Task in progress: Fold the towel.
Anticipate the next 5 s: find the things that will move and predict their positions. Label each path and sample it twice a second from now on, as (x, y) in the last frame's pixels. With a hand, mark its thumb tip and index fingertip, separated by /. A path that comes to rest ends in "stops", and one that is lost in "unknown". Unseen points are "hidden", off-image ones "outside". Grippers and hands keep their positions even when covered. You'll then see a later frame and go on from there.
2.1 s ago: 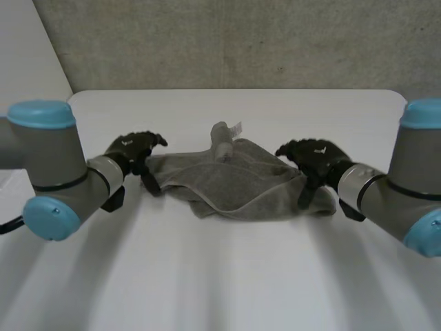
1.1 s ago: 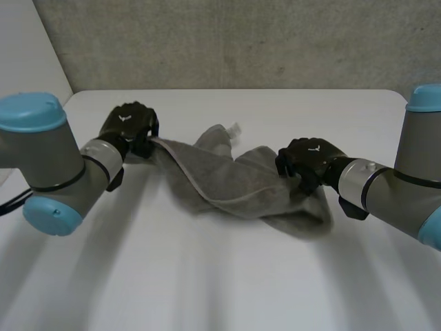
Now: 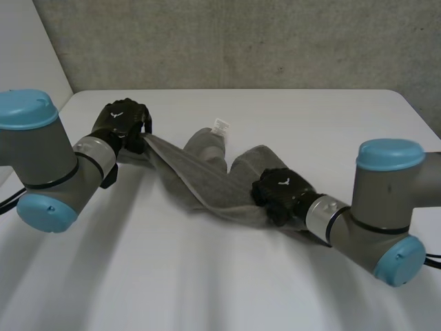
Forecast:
gray towel: (225, 183) (244, 181) (208, 80) (201, 69) (215, 120) (228, 172) (231, 182) (231, 182) (231, 181) (229, 164) (227, 147)
left robot hand: (141, 149)/(149, 134) (143, 156)/(150, 141) outside outside outside (128, 179)/(134, 164) (122, 176)/(130, 161) (115, 172)/(124, 156) (108, 168)/(118, 152) (89, 137)/(98, 120) (69, 107)/(78, 88)
right robot hand: (274, 220)/(256, 202) (316, 182)/(301, 167) outside outside outside (344, 233)/(322, 213) (349, 220)/(328, 203) (355, 204)/(337, 190) (361, 188)/(345, 177) (371, 157)/(357, 145) (381, 127)/(368, 113)

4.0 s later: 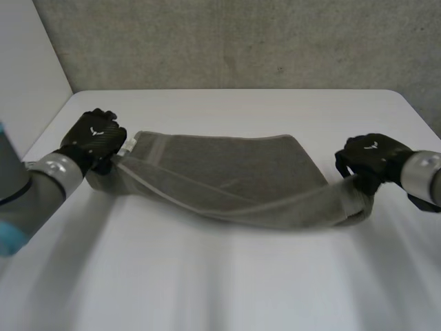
gray towel: (231, 181) (229, 164) (227, 147) (228, 140) (229, 112) (230, 105) (235, 163) (239, 178) (237, 176) (235, 178) (234, 178)
left robot hand: (108, 168)/(118, 152) (89, 137)/(98, 120) (69, 107)/(78, 88) (82, 94)/(89, 77) (101, 79)/(106, 63) (93, 93)/(100, 75) (99, 149)/(106, 135) (114, 148)/(122, 135) (119, 151)/(126, 134) (120, 163)/(128, 129) (122, 174)/(129, 127)
right robot hand: (361, 188)/(345, 177) (371, 157)/(357, 145) (381, 127)/(368, 113) (370, 92)/(359, 76) (352, 71)/(343, 52) (360, 114)/(349, 96) (370, 171)/(357, 157) (360, 158)/(348, 146) (347, 155)/(335, 140) (341, 168)/(327, 145) (350, 199)/(331, 160)

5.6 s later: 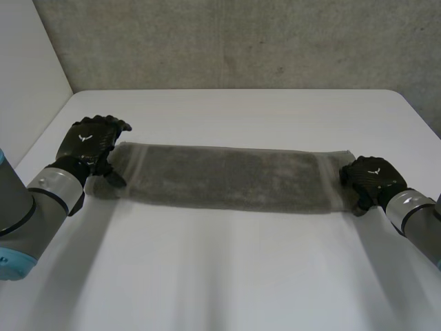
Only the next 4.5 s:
gray towel: (233, 179) (255, 181) (265, 187) (226, 190) (226, 190) (224, 190) (220, 190) (220, 190) (219, 190) (216, 189)
left robot hand: (123, 185)/(130, 129) (121, 183)/(127, 127) (118, 183)/(124, 126) (126, 185)/(135, 127) (175, 201)/(193, 142) (189, 211)/(207, 156) (151, 195)/(160, 142) (182, 199)/(196, 144) (185, 205)/(197, 151) (155, 200)/(162, 145)
right robot hand: (356, 212)/(342, 183) (395, 186)/(381, 165) (350, 167)/(332, 143) (204, 207)/(176, 170) (287, 205)/(256, 149) (293, 232)/(270, 177) (289, 227)/(269, 183) (289, 226)/(268, 186) (289, 224)/(269, 187) (289, 219)/(273, 189)

